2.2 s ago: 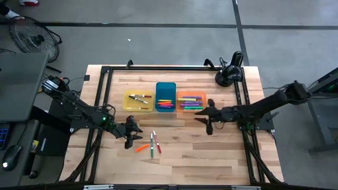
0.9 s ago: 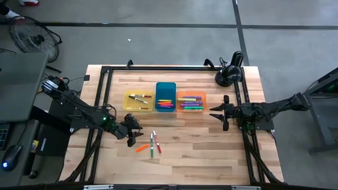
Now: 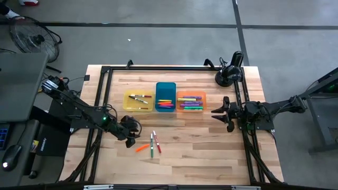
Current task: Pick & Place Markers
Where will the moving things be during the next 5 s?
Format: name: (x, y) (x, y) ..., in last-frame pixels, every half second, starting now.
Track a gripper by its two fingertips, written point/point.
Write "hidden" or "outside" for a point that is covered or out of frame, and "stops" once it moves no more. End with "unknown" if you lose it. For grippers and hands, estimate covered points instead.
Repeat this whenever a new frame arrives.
robot's left gripper: (139, 131)/(140, 136) (139, 133)/(140, 138) (141, 138)/(143, 143) (143, 141)/(144, 146) (143, 142)/(145, 147) (141, 142)/(142, 147) (141, 143)/(141, 144) (141, 143)/(141, 143) (148, 131)/(148, 132) (156, 114)/(156, 115) (163, 100)/(163, 101)

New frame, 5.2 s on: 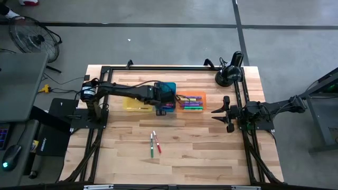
robot's left gripper: (164, 98)/(164, 99) (165, 97)/(165, 98) (165, 100)/(165, 101) (165, 99)/(165, 102) (164, 99)/(163, 101) (166, 93)/(166, 96) (163, 90)/(163, 96) (155, 97)/(154, 105) (141, 126)/(138, 132) (145, 136)/(140, 140) (156, 141)/(150, 144)

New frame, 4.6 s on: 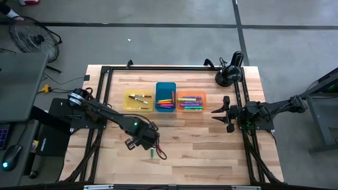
green and white marker: (152, 146) (152, 146) (152, 146) (152, 146) hidden hidden hidden (142, 112) hidden hidden hidden
robot's left gripper: (148, 137)/(143, 140) (155, 141)/(149, 144) (154, 144)/(148, 146) (154, 144)/(148, 146) (150, 146)/(149, 146) (147, 147)/(146, 147) (143, 138)/(142, 138) (140, 116)/(140, 116) (138, 100)/(138, 101) (137, 95)/(137, 96) (138, 94)/(138, 94)

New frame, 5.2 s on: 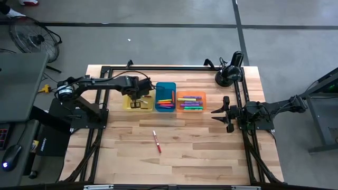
black and white marker: (138, 100) (138, 100) (138, 100) hidden hidden hidden hidden (139, 110) stops
robot's left gripper: (138, 93)/(138, 94) (139, 98)/(139, 99) (140, 98)/(139, 100) (139, 99)/(139, 100) (143, 111)/(143, 111) (151, 122)/(151, 122) (155, 126)/(155, 126) (157, 133)/(152, 136) (158, 138)/(154, 140) (154, 140)/(152, 142) (153, 143)/(152, 143)

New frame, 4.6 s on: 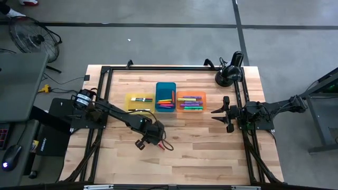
red and white marker: (157, 141) (159, 139) (162, 137) (158, 128) (146, 116) (134, 101) (131, 93) (135, 93) (139, 98) (138, 106) (139, 105)
robot's left gripper: (153, 141)/(152, 142) (154, 143)/(154, 144) (161, 141)/(161, 142) (155, 126)/(155, 127) (142, 117)/(142, 117) (130, 101)/(131, 102) (126, 92)/(126, 93) (132, 90)/(132, 91) (137, 99)/(137, 99) (136, 106)/(136, 106) (139, 107)/(139, 107)

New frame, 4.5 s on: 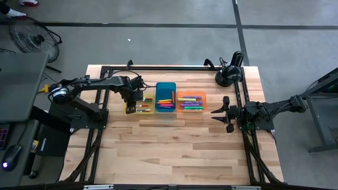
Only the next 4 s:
robot's left gripper: (136, 106)/(136, 106) (139, 107)/(139, 107) (139, 102)/(139, 106) (146, 92)/(146, 95) (145, 103)/(144, 103) (135, 110)/(135, 110) (132, 114)/(132, 114) stops

